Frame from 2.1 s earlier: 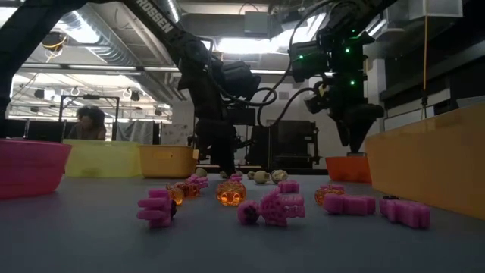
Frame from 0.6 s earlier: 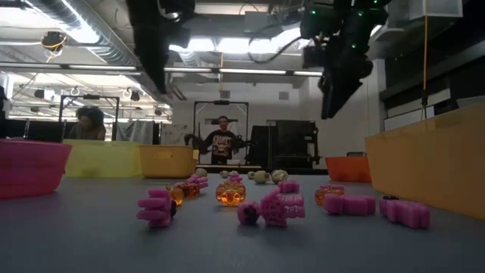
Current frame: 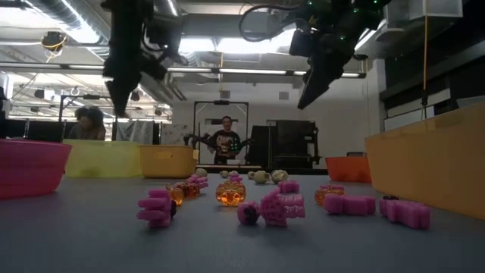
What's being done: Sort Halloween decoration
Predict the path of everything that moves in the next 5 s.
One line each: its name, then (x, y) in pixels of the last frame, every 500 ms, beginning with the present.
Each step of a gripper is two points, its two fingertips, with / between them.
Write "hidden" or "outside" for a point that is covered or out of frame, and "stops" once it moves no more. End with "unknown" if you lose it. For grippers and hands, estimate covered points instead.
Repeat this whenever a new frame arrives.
small beige skull: (122, 115) (118, 132) (82, 172) stops
robot's left gripper: (121, 116)/(121, 117) (120, 124)/(119, 127) (127, 124)/(127, 128) (128, 124)/(128, 128) (128, 124)/(128, 128) (129, 124)/(129, 128) (132, 124)/(133, 127) (135, 124)/(135, 127) stops
robot's right gripper: (302, 101)/(299, 108) (288, 83)/(282, 92) (299, 56)/(284, 70) (311, 4)/(285, 30) outside (286, 40)/(259, 58) (301, 129)/(268, 130) (332, 153)/(287, 151) (345, 189)/(298, 181) (350, 206)/(301, 195) (349, 208)/(301, 197)

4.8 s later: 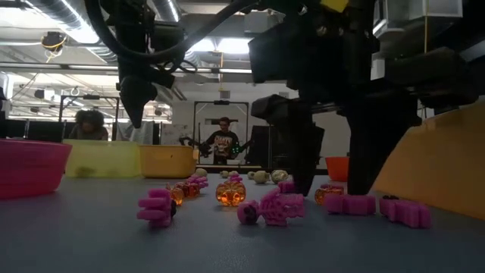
translucent orange pumpkin: (329, 197) (329, 197) (328, 197) (322, 196) (320, 183) (319, 118) (370, 96) (434, 85) hidden hidden hidden
robot's left gripper: (138, 124)/(139, 127) (138, 124)/(139, 127) (138, 124)/(139, 127) (138, 124)/(139, 127) (138, 124)/(139, 127) (138, 124)/(139, 127) (138, 124)/(139, 127) (142, 124)/(143, 127) (153, 121)/(153, 124) (192, 111)/(192, 111) (238, 96)/(240, 94)
robot's right gripper: (351, 208)/(302, 197) (348, 207)/(300, 197) (344, 207)/(303, 197) (330, 204)/(311, 199) (330, 203)/(311, 199) (318, 127)/(303, 128) (403, 90)/(382, 95) (450, 88)/(428, 87) (457, 88)/(433, 87) (469, 89)/(423, 87) (407, 53)/(381, 51)

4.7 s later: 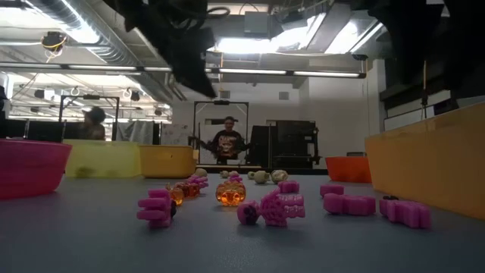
translucent orange pumpkin: (233, 174) (233, 174) (233, 174) (233, 174) (233, 174) (233, 174) hidden hidden hidden (247, 168) (227, 157)
robot's left gripper: (215, 96)/(217, 95) (245, 110)/(248, 108) (244, 145)/(247, 145) (235, 171)/(238, 172) (234, 172)/(237, 173) (234, 172)/(237, 173) (235, 180)/(238, 181) (234, 180)/(236, 181) (235, 180)/(236, 180) (247, 168)/(248, 168) (231, 155)/(232, 155)
robot's right gripper: (450, 89)/(410, 85) (379, 26)/(360, 26) (342, 13)/(333, 14) (335, 20)/(330, 21) (332, 39)/(328, 42) (311, 86)/(310, 89) (296, 96)/(294, 101) stops

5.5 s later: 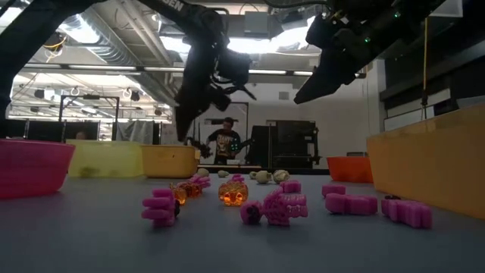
robot's left gripper: (181, 139)/(180, 140) (174, 137)/(173, 138) (176, 138)/(175, 138) (180, 139)/(180, 139) (205, 141)/(206, 142) (234, 146)/(237, 146) (228, 166)/(230, 167) (221, 176)/(223, 178) (224, 176)/(225, 177) (224, 175)/(225, 176) (226, 157)/(227, 157)

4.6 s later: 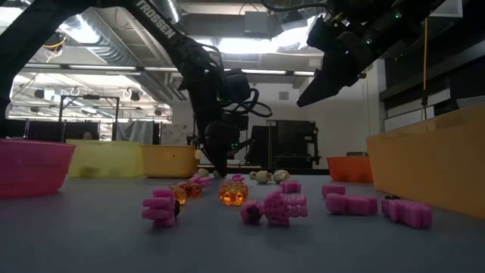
robot's left gripper: (224, 173)/(225, 174) (226, 152)/(227, 152) (227, 147)/(228, 147) (226, 166)/(227, 168) (225, 169)/(226, 171) (222, 172)/(223, 174) (222, 174)/(223, 175) (222, 179)/(222, 179) (222, 177)/(222, 178) (221, 156)/(221, 156) (186, 130)/(186, 129)

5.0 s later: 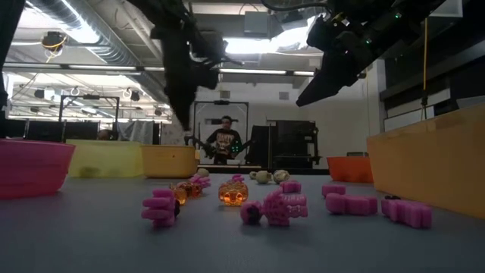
robot's left gripper: (186, 130)/(186, 129) (168, 131)/(167, 131) (182, 130)/(182, 129) (231, 109)/(229, 106) (253, 100)/(244, 99) (224, 137)/(215, 134) (220, 147)/(217, 144) (210, 171)/(208, 171) (201, 187)/(199, 189) (198, 192)/(196, 194) (197, 193)/(196, 194)

